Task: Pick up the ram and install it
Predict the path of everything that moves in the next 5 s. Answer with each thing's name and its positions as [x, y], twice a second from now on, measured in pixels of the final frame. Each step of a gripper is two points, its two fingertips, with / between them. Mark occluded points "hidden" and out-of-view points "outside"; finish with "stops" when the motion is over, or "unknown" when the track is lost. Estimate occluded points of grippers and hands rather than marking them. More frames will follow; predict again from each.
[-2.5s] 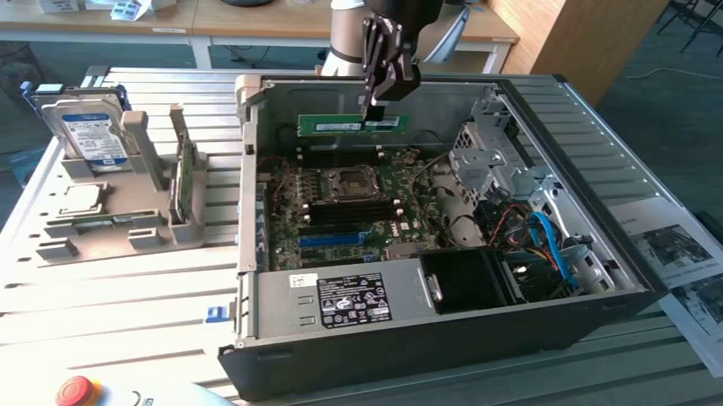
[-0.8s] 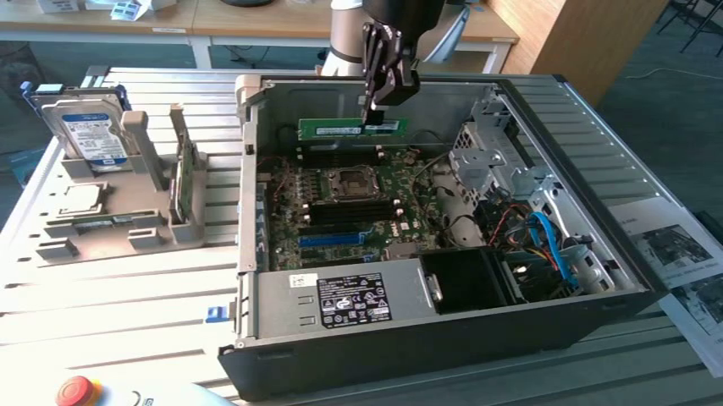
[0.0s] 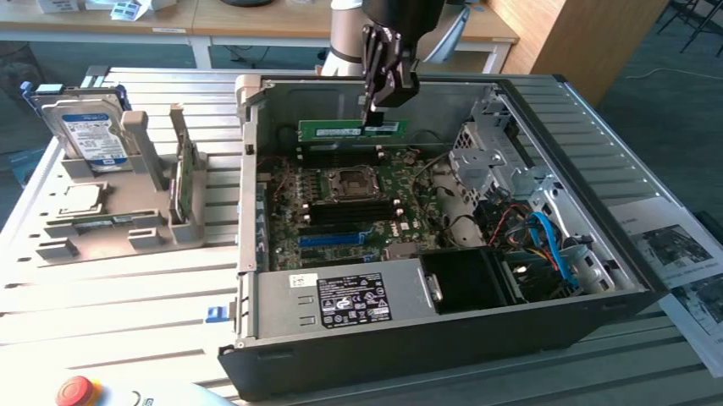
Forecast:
green RAM stick: [352, 131] [352, 135] [352, 139] [351, 142] [350, 145] [350, 147] [350, 150] [349, 152] [349, 154] [349, 157] [348, 162]
gripper: [369, 123]/[369, 124] [368, 127]/[368, 128] [367, 133]/[367, 133] [367, 136]/[367, 137] [366, 138]/[367, 139] [366, 140]/[366, 141] [365, 144]/[366, 144] [365, 147]/[365, 147] [365, 149]/[365, 150] [364, 153]/[364, 153] [363, 158]/[363, 158]

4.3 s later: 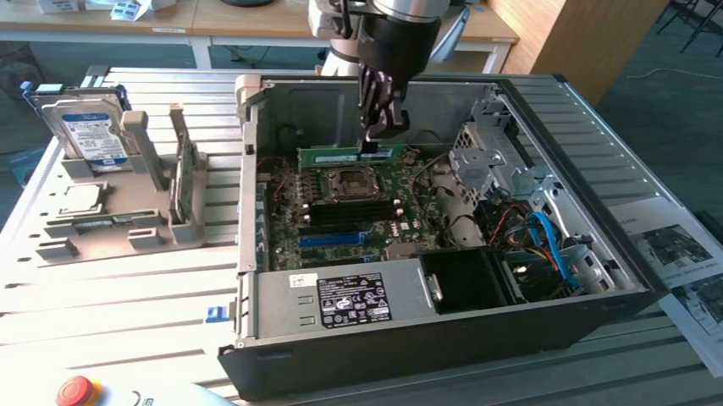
green RAM stick: [349, 156] [349, 160] [348, 165] [348, 169] [348, 173] [348, 178] [348, 182] [348, 184] [348, 185] [351, 186] [354, 186]
gripper: [364, 151]/[364, 152] [363, 156]/[364, 157] [363, 160]/[363, 161] [362, 165]/[362, 166] [361, 170]/[361, 171] [360, 175]/[361, 175] [360, 179]/[360, 179] [359, 181]/[359, 182] [359, 181]/[359, 182] [363, 182]/[363, 182] [367, 182]/[368, 183]

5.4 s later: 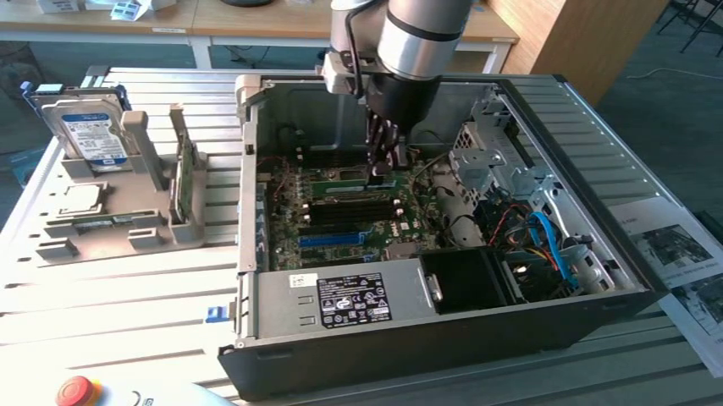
green RAM stick: [357, 187] [358, 189] [358, 191] [358, 195] [359, 198] stops
gripper: [371, 182]/[371, 183] [372, 182]/[372, 183] [371, 186]/[371, 187] [370, 191]/[370, 191] [370, 194]/[370, 194] stops

